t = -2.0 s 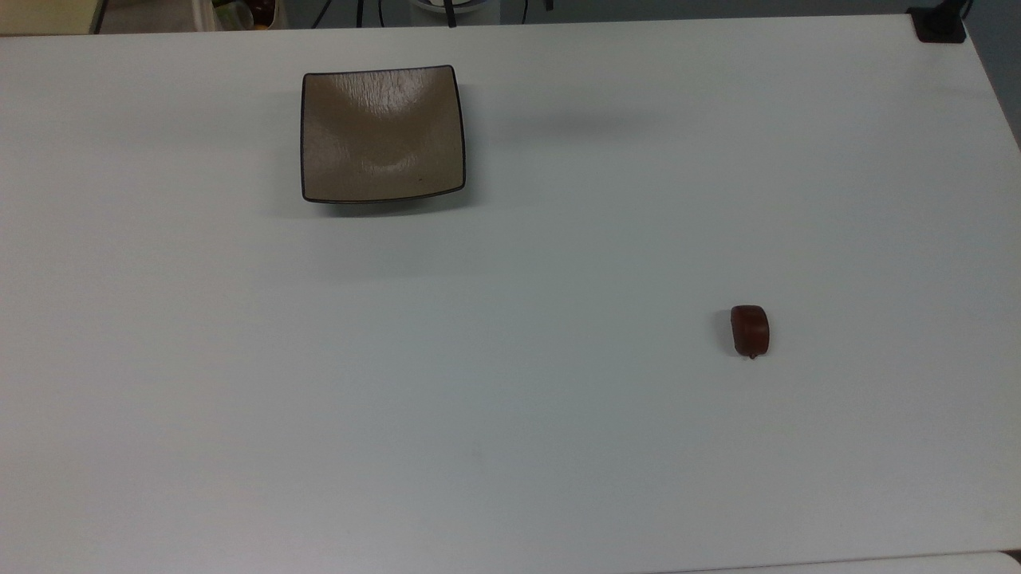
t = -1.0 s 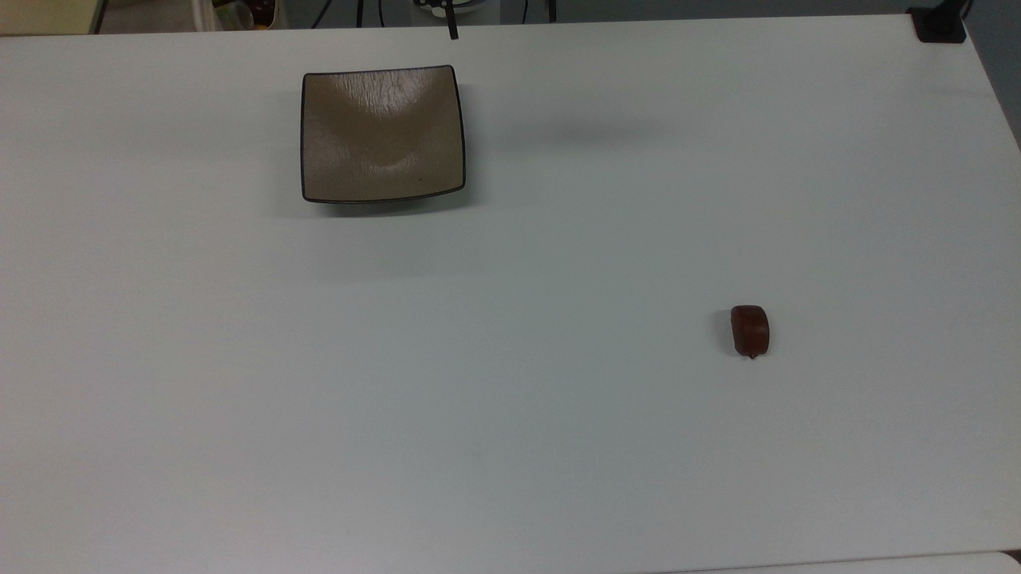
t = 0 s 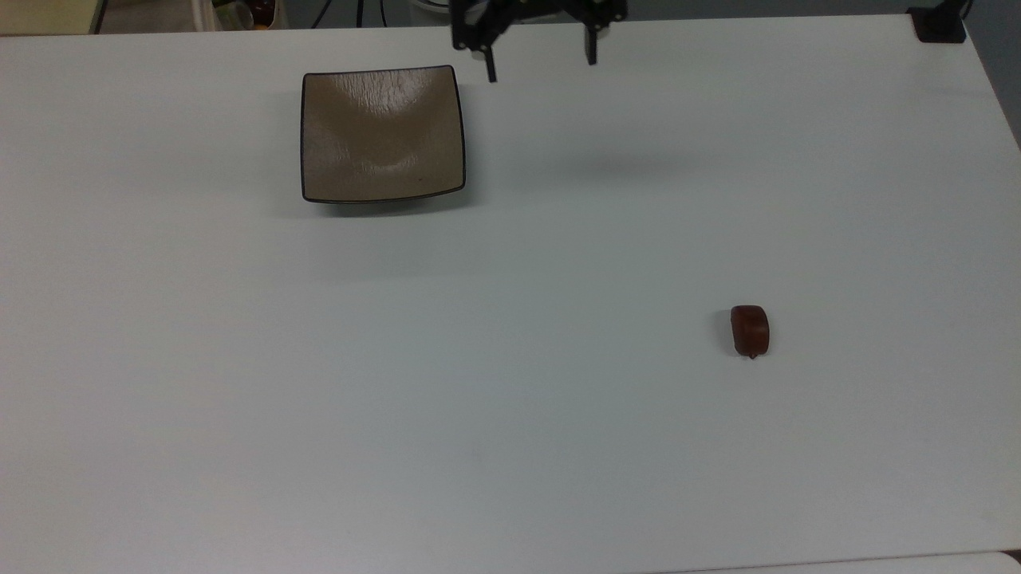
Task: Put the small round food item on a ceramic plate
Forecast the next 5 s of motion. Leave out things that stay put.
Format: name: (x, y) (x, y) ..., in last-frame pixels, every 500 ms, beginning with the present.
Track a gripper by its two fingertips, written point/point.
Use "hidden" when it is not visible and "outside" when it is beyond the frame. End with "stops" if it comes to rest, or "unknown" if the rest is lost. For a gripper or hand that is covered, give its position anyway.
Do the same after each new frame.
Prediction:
gripper: (499, 74)/(590, 59) (581, 125)/(673, 112) (656, 207)/(741, 197) (695, 258)/(775, 250) (708, 299)/(784, 293) (718, 325)/(791, 319) (726, 334)/(796, 327) (727, 337)/(792, 329) (733, 341)/(777, 336) (748, 339)/(765, 337) (757, 335)/(767, 334)

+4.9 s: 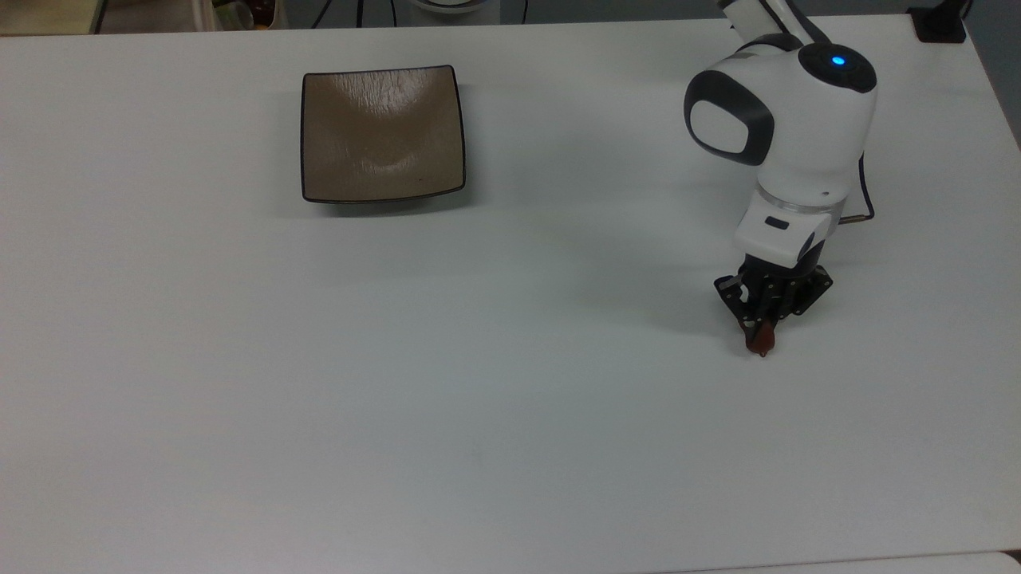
small reddish-brown sausage: (763, 328) (743, 276) (693, 186) (620, 75) (534, 31) (452, 38) (382, 59) (363, 103) (370, 128) (373, 136) (373, 136)
gripper: (754, 338)/(764, 337) (748, 301)/(759, 300) (693, 190)/(706, 190) (614, 77)/(627, 76) (524, 27)/(537, 26) (449, 40)/(463, 40) (376, 61)/(389, 61) (359, 106)/(372, 106) (364, 139)/(377, 139) (358, 143)/(387, 143) (361, 131)/(428, 132)

